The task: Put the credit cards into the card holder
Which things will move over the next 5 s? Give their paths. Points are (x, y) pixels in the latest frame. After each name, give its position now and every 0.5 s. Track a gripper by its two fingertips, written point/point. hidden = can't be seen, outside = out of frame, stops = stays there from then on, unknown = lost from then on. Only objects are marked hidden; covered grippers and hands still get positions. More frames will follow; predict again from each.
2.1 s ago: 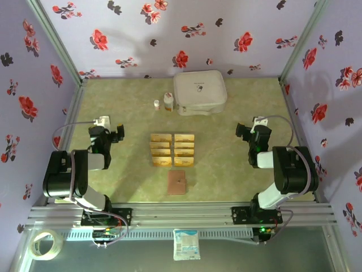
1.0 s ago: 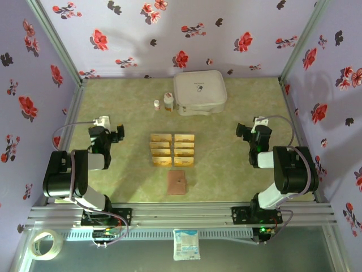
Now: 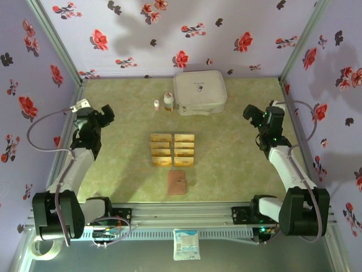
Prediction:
clear rack of gold cards: (173, 150) (173, 150) (173, 150) (173, 150) (187, 140) (200, 133) (207, 130) stops
robot's left gripper: (86, 117)/(105, 108) (127, 141)/(144, 135) (143, 151)/(160, 148) (150, 151)/(167, 149) (162, 145)/(179, 143) (180, 129)/(196, 128) (185, 128)/(200, 127) (168, 121)/(184, 120) (142, 132)/(161, 129) (134, 139)/(153, 135) (134, 141)/(152, 137)
robot's right gripper: (251, 108)/(268, 118) (218, 136)/(236, 140) (199, 157)/(218, 152) (196, 161)/(214, 154) (204, 153)/(223, 147) (217, 144)/(237, 142) (221, 140)/(241, 140) (220, 138)/(241, 139) (202, 162)/(217, 164) (185, 178)/(197, 181) (179, 184)/(190, 186)

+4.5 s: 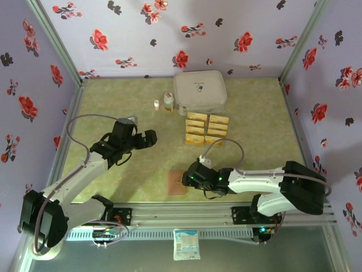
brown leather card holder: (176, 182) (176, 182) (176, 182) (176, 182) (175, 182) (174, 178) (173, 170) (169, 159) (165, 148) (160, 135) (157, 133)
robot's left gripper: (134, 139)/(153, 135) (134, 141)/(152, 137) (133, 143)/(152, 139) (134, 144)/(152, 140) (135, 144)/(153, 140) (135, 145)/(153, 141) (136, 146)/(154, 142) (134, 141)/(150, 134) (141, 133)/(152, 123) (151, 130)/(157, 121) (155, 127)/(156, 122)
robot's right gripper: (186, 178)/(197, 181) (179, 184)/(190, 186) (180, 185)/(189, 188) (180, 187)/(187, 188) (179, 188)/(186, 189) (178, 189)/(178, 189) (179, 177)/(179, 177) (174, 166)/(174, 166) (175, 156)/(175, 156) (166, 142)/(166, 142) (164, 139)/(164, 139)

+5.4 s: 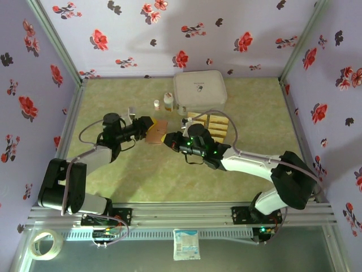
brown leather card holder: (156, 132) (156, 133) (157, 133) (160, 133) (162, 133) (164, 135) (164, 135) (165, 135) (166, 138) (173, 144) (169, 154)
robot's left gripper: (155, 125)/(157, 121) (156, 123)/(157, 122) (157, 125)/(157, 125) (159, 124)/(160, 124) (160, 123)/(160, 122) (161, 125)/(162, 124) (161, 125)/(162, 124) (162, 125)/(162, 124) (161, 130)/(165, 127) (164, 136)/(171, 131) (160, 139)/(168, 135)
robot's right gripper: (164, 139)/(164, 139) (169, 134)/(176, 139) (181, 124)/(197, 127) (169, 133)/(185, 133) (164, 132)/(179, 131) (171, 134)/(183, 134) (181, 134)/(194, 136) (175, 135)/(180, 135) (178, 134)/(178, 134) (172, 131)/(172, 131) (176, 143)/(176, 143)

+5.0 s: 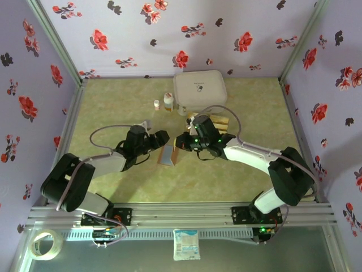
robot's left gripper: (160, 139)/(169, 135) (153, 146)/(164, 143) (154, 149)/(166, 146) (156, 150)/(167, 147) (162, 151)/(165, 150) (163, 149)/(164, 148) (163, 149)/(165, 148) (160, 149)/(165, 148) (154, 150)/(163, 147) (154, 147)/(158, 145) (158, 144)/(158, 144)
robot's right gripper: (176, 143)/(176, 143) (183, 146)/(183, 146) (191, 155)/(191, 155) (195, 156)/(195, 156) (195, 157)/(198, 159) (196, 152)/(201, 154) (181, 158)/(183, 158) stops

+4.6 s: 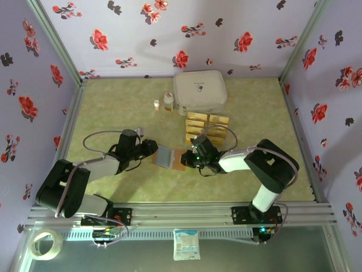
robot's left gripper: (155, 146)/(157, 145) (159, 143)/(159, 143) (164, 142)/(164, 142) (162, 143)/(162, 143) (159, 145)/(161, 145) (151, 152)/(158, 150) (150, 154)/(157, 153) (150, 142)/(161, 140) (161, 145)/(173, 143) (160, 154)/(172, 152) (162, 153)/(174, 152)
robot's right gripper: (182, 160)/(182, 160) (181, 160)/(181, 160) (185, 160)/(185, 160) (188, 150)/(188, 150) (180, 156)/(180, 156) (182, 159)/(182, 159) (182, 159)/(182, 159) (184, 151)/(186, 151) (192, 157)/(193, 157) (198, 162)/(198, 162) (199, 162)/(199, 162)

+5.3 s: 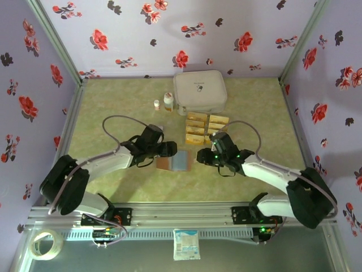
brown leather card holder: (173, 160) (174, 160) (174, 160) (173, 160) (173, 160) (173, 160) (173, 160) (175, 160) (178, 159) (180, 158) (180, 158)
robot's left gripper: (162, 149)/(175, 148) (161, 146)/(175, 145) (163, 149)/(173, 148) (163, 155)/(171, 154) (162, 159)/(169, 159) (162, 159)/(170, 159) (162, 157)/(172, 158) (163, 157)/(173, 160) (166, 156)/(175, 159) stops
robot's right gripper: (199, 156)/(204, 158) (196, 148)/(207, 150) (187, 150)/(195, 152) (182, 149)/(188, 150) (180, 150)/(184, 151) (180, 152)/(184, 153) (178, 153)/(182, 154) (176, 153)/(181, 154) (172, 150)/(181, 151) (178, 145)/(187, 147) (179, 148)/(188, 151)

